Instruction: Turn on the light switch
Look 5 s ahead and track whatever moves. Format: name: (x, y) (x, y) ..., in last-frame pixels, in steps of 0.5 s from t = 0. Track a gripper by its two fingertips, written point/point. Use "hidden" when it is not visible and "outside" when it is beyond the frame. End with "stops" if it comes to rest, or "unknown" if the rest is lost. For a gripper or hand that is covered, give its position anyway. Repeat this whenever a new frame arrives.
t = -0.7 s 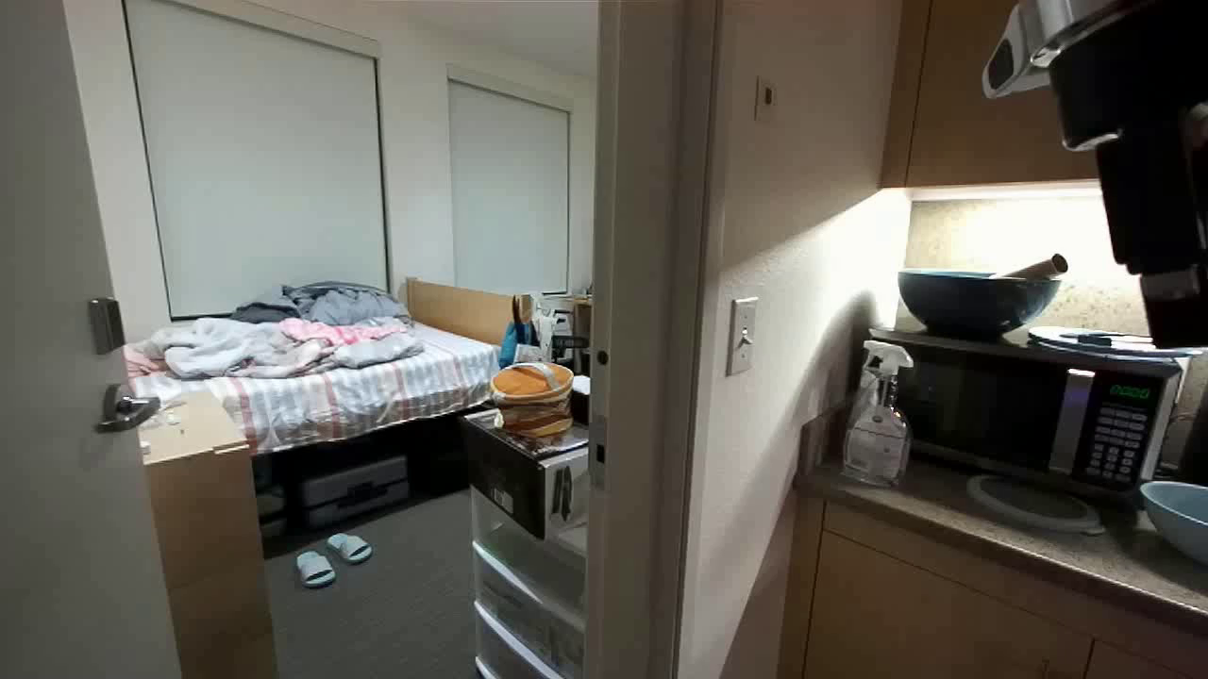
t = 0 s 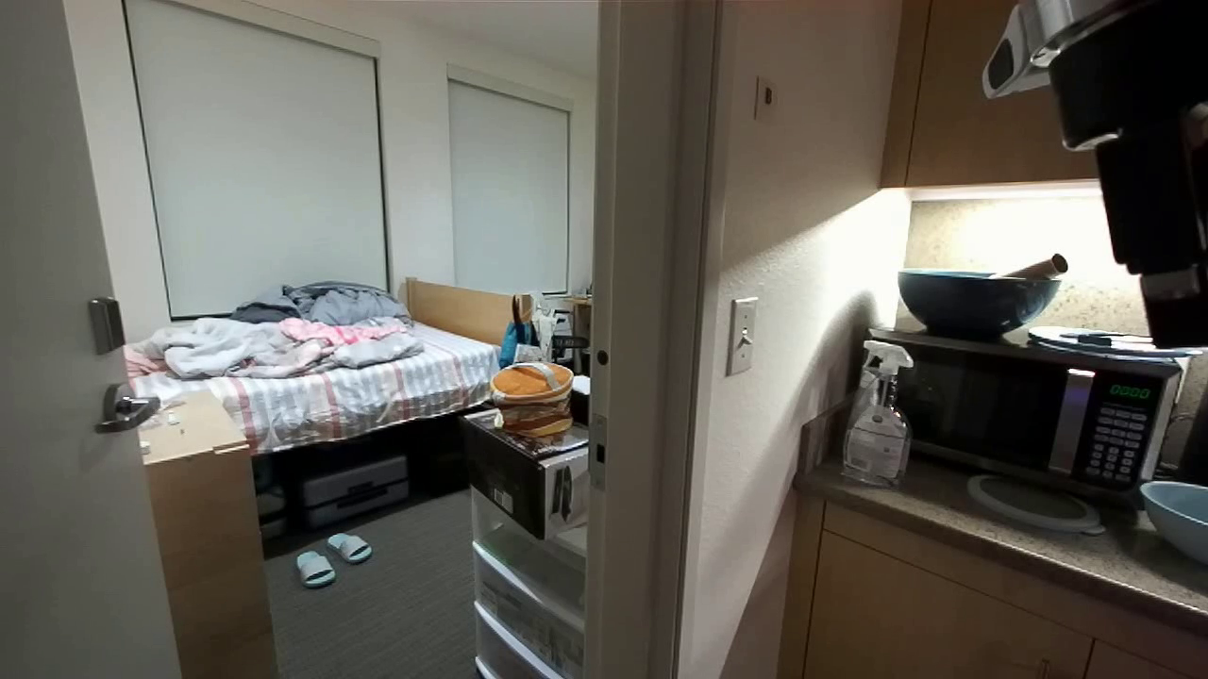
gripper: outside/(1187, 342) (1166, 326)/(1092, 355) (1154, 353)/(1080, 395) (1061, 336)/(988, 369) (1007, 344)/(935, 362) (994, 346)/(922, 359) (901, 305)/(842, 302) (870, 318)/(815, 312) (767, 405)/(718, 389) (776, 407)/(726, 389) (810, 387)/(758, 365)

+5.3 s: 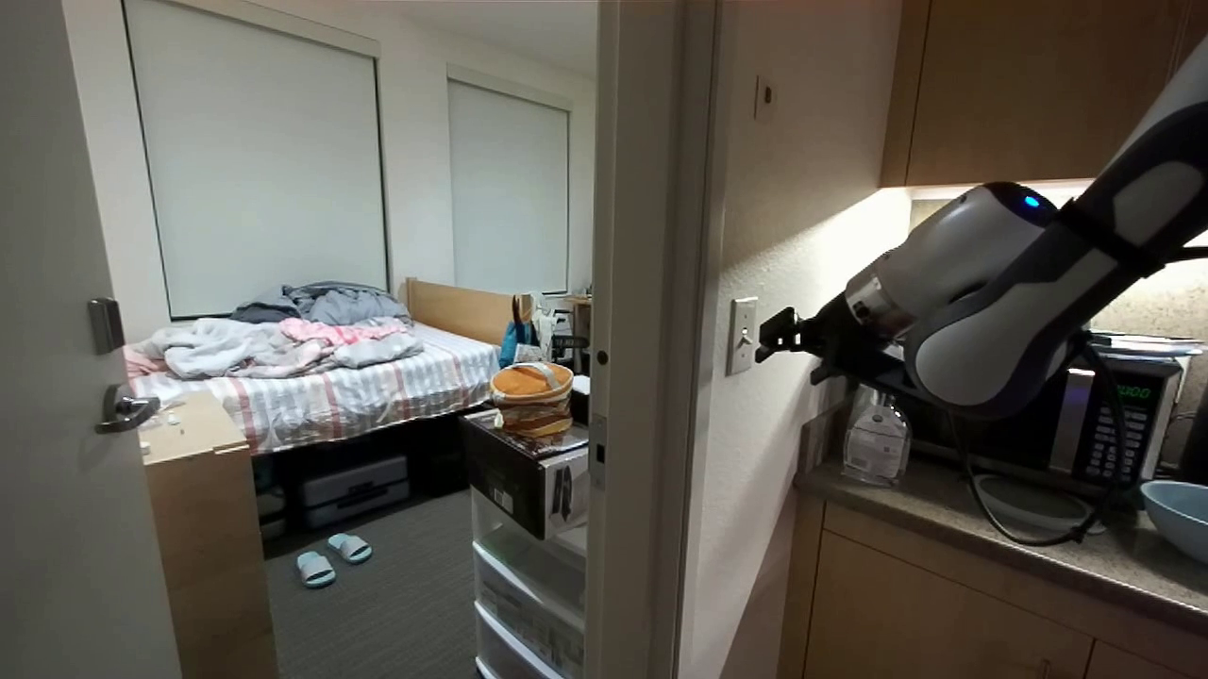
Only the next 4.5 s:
gripper: (810, 380)/(759, 359) (810, 376)/(760, 356) (792, 350)/(745, 332) (791, 334)/(745, 319) (810, 361)/(760, 342) (819, 373)/(769, 351) (803, 368)/(754, 346) (800, 366)/(753, 345) (799, 302)/(753, 279) (805, 253)/(759, 229)

